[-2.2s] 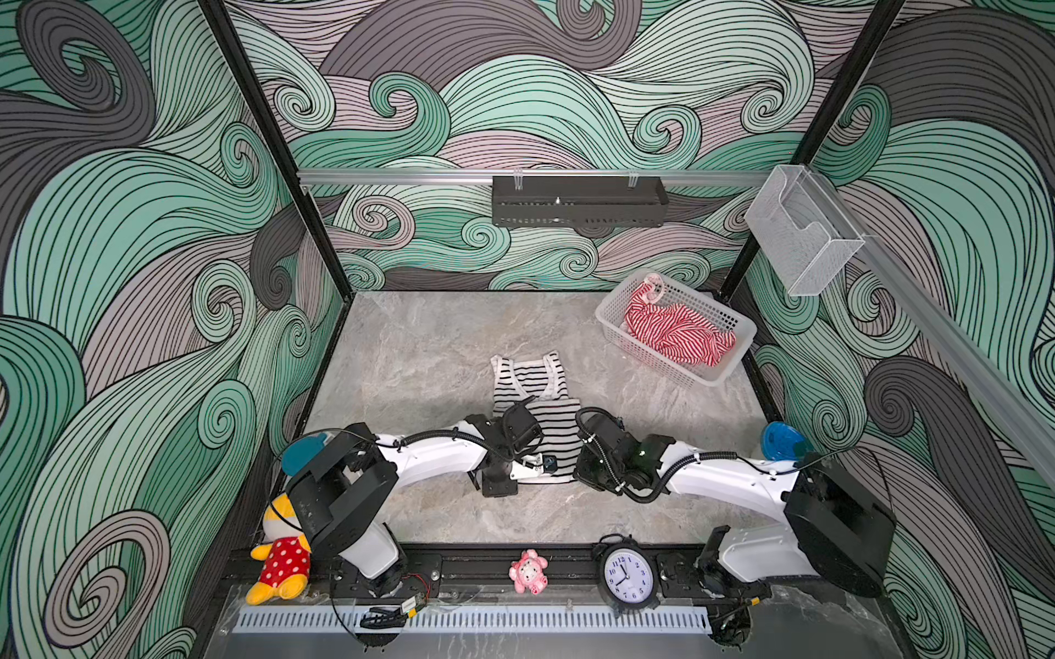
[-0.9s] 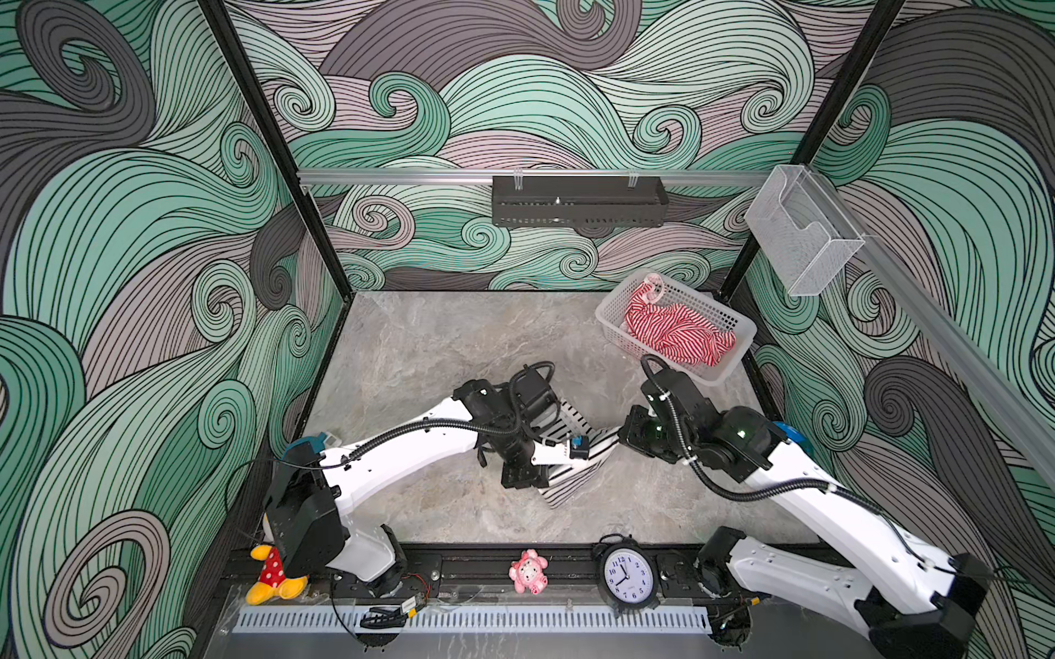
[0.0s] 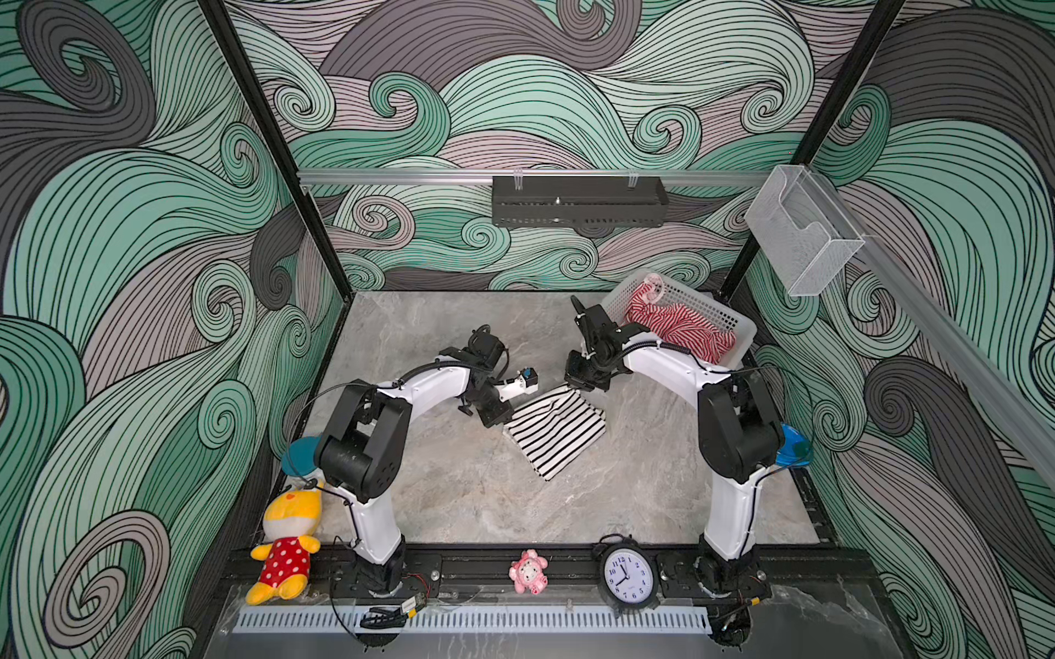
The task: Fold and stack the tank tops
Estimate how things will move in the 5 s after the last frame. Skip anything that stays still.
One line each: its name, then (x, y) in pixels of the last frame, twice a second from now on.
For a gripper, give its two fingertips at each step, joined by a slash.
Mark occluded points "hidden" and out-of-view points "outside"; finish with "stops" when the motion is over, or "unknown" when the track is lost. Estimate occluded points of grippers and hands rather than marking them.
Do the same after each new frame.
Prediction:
black and white striped tank top: (554, 427) (554, 427) (556, 428) (560, 425) (559, 425) (553, 424) (518, 414) (484, 405) (460, 399) (455, 400) (409, 386)
robot's left gripper: (509, 419)/(509, 419) (496, 392)/(503, 401) (531, 425)/(535, 434) (510, 428)/(515, 437) (529, 413)/(533, 422) (539, 444)/(543, 452) (490, 433)/(495, 440) (426, 388)/(435, 393) (467, 394)/(475, 400) (457, 413)/(465, 417) (398, 392)/(408, 395)
robot's right gripper: (569, 384)/(571, 385) (567, 371)/(574, 374) (555, 389)/(556, 389) (566, 388)/(576, 393) (581, 412)/(585, 414) (589, 433)/(592, 434) (561, 432)/(564, 433) (480, 410)/(485, 412) (515, 385)/(530, 393) (563, 407)/(579, 417) (557, 408)/(573, 417)

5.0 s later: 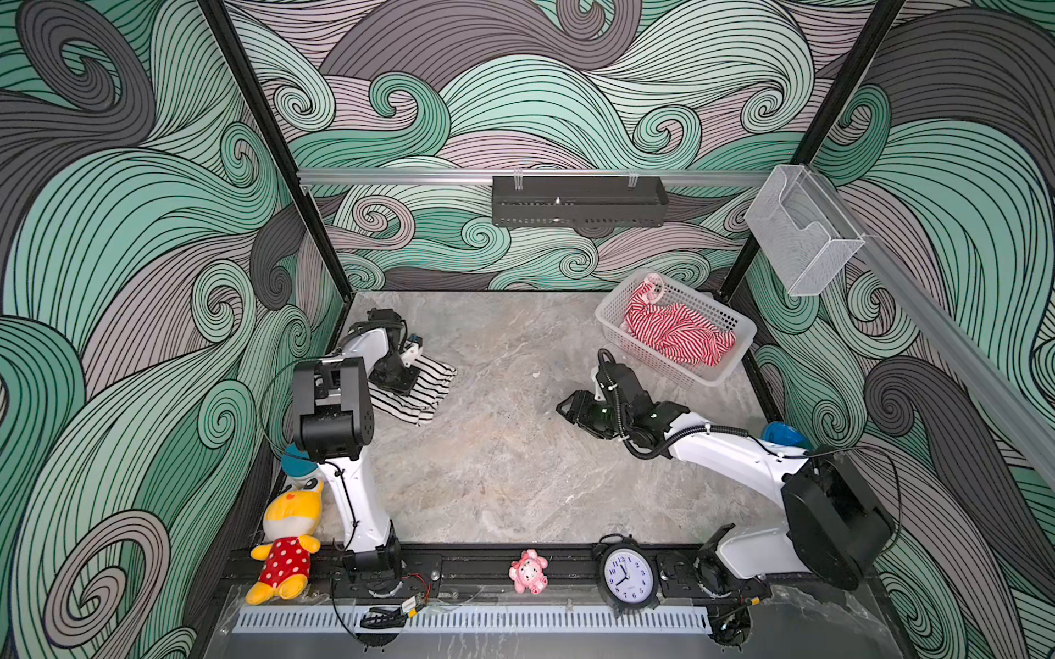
black and white striped tank top: (409, 386) (401, 389) (394, 387) (385, 384) (378, 382) (371, 380) stops
red and white striped tank top: (676, 328) (676, 328) (676, 328) (676, 328) (676, 328) (676, 328) (676, 328) (676, 328) (674, 320) (671, 305) (654, 300)
robot's left gripper: (398, 392)/(408, 395) (451, 385)/(460, 389) (444, 393)/(452, 397) (421, 372)/(429, 375) (409, 368)/(418, 372) (414, 375)/(423, 377) (464, 406)/(472, 412) (460, 432)/(469, 443) (461, 428)/(471, 439) (460, 425)/(470, 435) (457, 418)/(467, 428)
robot's right gripper: (557, 408)/(573, 417) (555, 409)/(576, 421) (564, 418)/(588, 431) (561, 417)/(584, 429) (563, 415)/(587, 428) (574, 397)/(605, 410) (643, 316)/(676, 335) (663, 332)/(690, 353) (670, 338)/(681, 345) (679, 281)/(680, 281) (671, 239)/(673, 240)

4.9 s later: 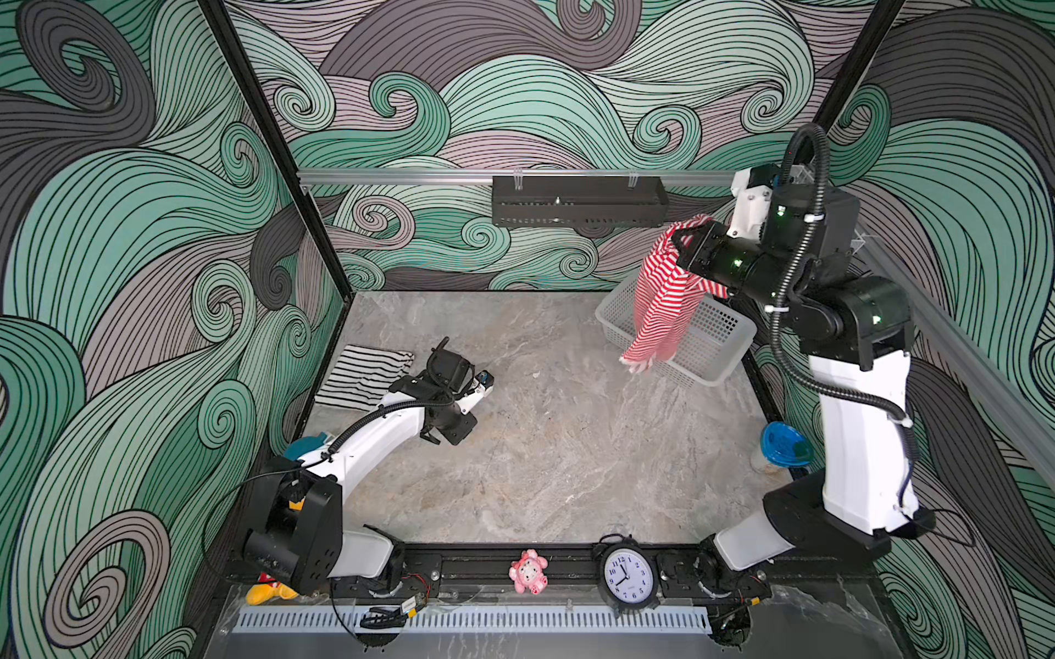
red and white striped tank top: (668, 292) (565, 351) (523, 321) (542, 410) (542, 412) (528, 397) stops
robot's left gripper: (458, 420)/(468, 429) (440, 412)/(451, 420) (431, 414)/(443, 421) (456, 419)/(466, 426) (499, 395)/(507, 403) (498, 338)/(507, 344) (489, 368)/(499, 378) (528, 470)/(530, 487) (553, 489)/(555, 506) (554, 485)/(557, 502) (547, 480)/(550, 496)
robot's right gripper: (678, 235)/(679, 235) (556, 276)/(557, 276) (549, 291)/(550, 291) (598, 401)/(599, 402) (591, 406)/(593, 406) (503, 446)/(531, 445) (592, 417)/(615, 426) (612, 443)/(633, 456) (611, 440)/(630, 453) (611, 437)/(630, 450) (606, 429)/(625, 442)

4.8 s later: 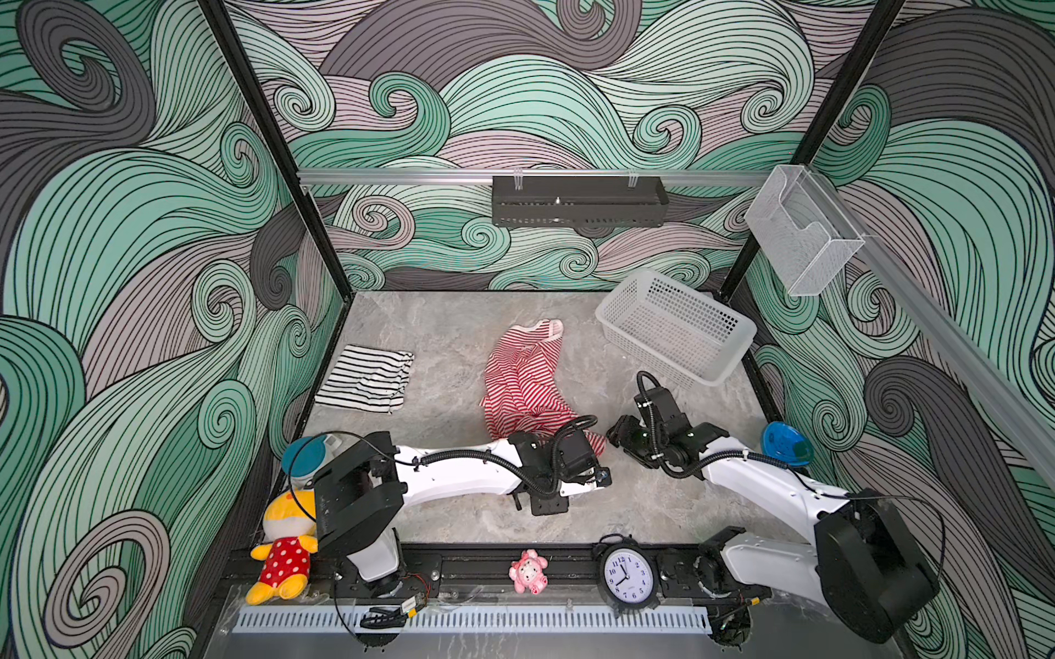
red and white striped tank top: (531, 394) (531, 394) (531, 394) (532, 396) (532, 401) (528, 403) (526, 404) (525, 403) (524, 402) (518, 373) (519, 387)
robot's left gripper: (553, 482)/(555, 499) (551, 477)/(554, 493) (562, 473)/(566, 487) (540, 472)/(540, 472) (500, 450)/(500, 450) (465, 450)/(465, 450) (459, 444)/(459, 444) (454, 444)/(454, 444) (451, 437)/(451, 437) (421, 340)/(421, 340) (433, 347)/(434, 348)
robot's right gripper: (607, 434)/(627, 447) (607, 424)/(627, 438) (611, 427)/(631, 442) (610, 430)/(630, 446) (588, 427)/(607, 441) (586, 434)/(599, 443) (593, 441)/(606, 450) (590, 438)/(597, 444) (591, 437)/(591, 438) (628, 380)/(628, 380) (627, 378)/(627, 378)

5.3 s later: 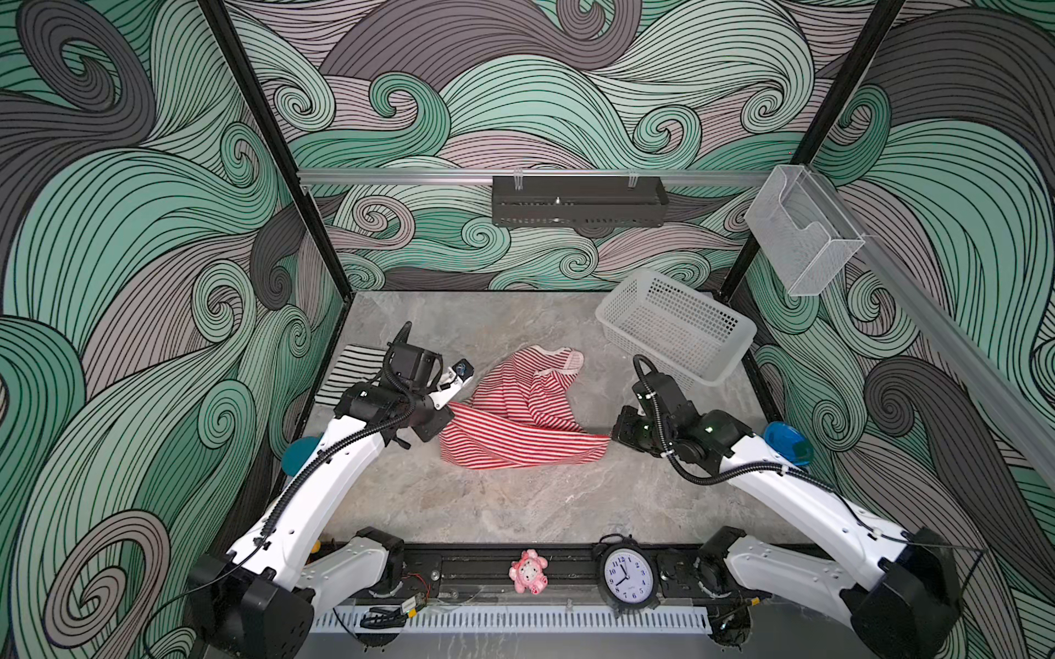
red and white striped tank top: (523, 415) (523, 428) (518, 381) (520, 383) (523, 386) (521, 366) (493, 254) (517, 347) (522, 383) (523, 402) (524, 410)
robot's left gripper: (439, 409)/(440, 409) (440, 458)/(441, 458) (439, 336)/(440, 336) (391, 261)/(392, 261) (383, 261)/(384, 261) (425, 261)/(425, 261) (375, 215)/(375, 215) (433, 390)/(434, 390) (447, 470)/(447, 471) (437, 486)/(438, 496) (450, 451)/(452, 462)
robot's right gripper: (614, 429)/(614, 429) (597, 458)/(597, 459) (611, 359)/(611, 359) (697, 310)/(698, 310) (694, 289)/(694, 289) (627, 277)/(628, 277) (621, 229)/(621, 229) (609, 376)/(610, 376) (621, 423)/(622, 423) (630, 439)/(639, 444) (608, 440)/(616, 445)

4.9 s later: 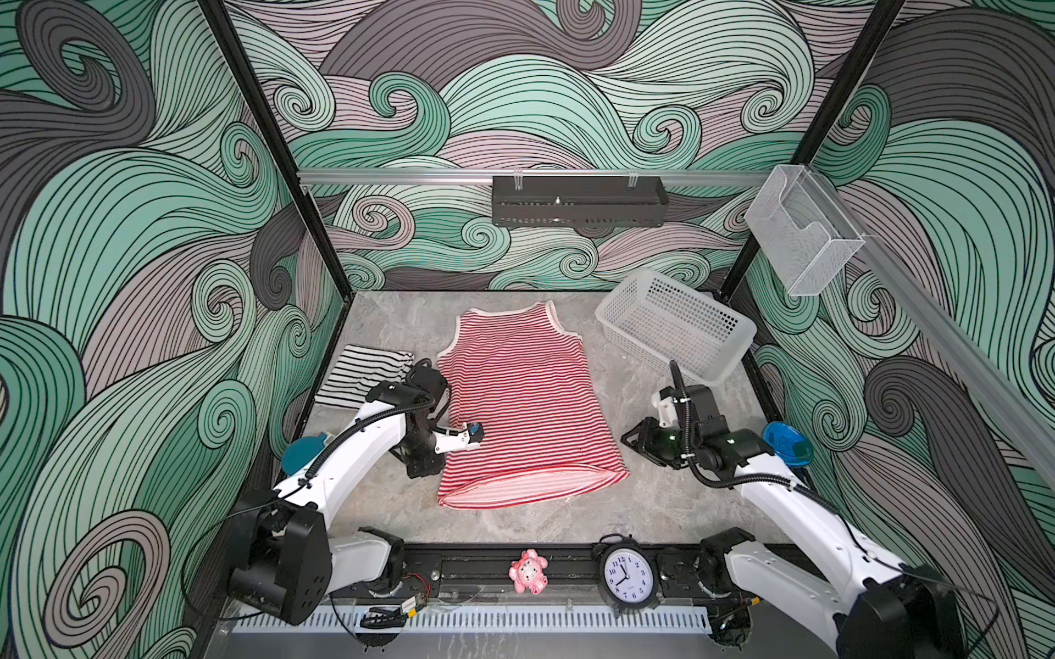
red and white striped tank top: (524, 410) (524, 410) (524, 410) (524, 410) (524, 410) (524, 410) (524, 410) (524, 410) (527, 428) (546, 453) (539, 456)
robot's left gripper: (436, 462)/(438, 474) (483, 438)/(486, 447) (495, 472)/(496, 482) (496, 504)/(496, 514) (502, 447)/(505, 457) (490, 495)/(491, 505) (491, 414)/(495, 422) (482, 364)/(487, 369) (474, 393)/(478, 400) (474, 439)/(477, 447) (486, 389)/(490, 397)
robot's right gripper: (621, 439)/(630, 444) (579, 432)/(588, 436) (576, 445)/(586, 449) (586, 454)/(596, 458) (586, 474)/(595, 477) (595, 476)/(605, 479) (573, 461)/(583, 464) (566, 458)/(577, 462) (594, 442)/(605, 447) (616, 403)/(629, 408) (600, 450)/(615, 453)

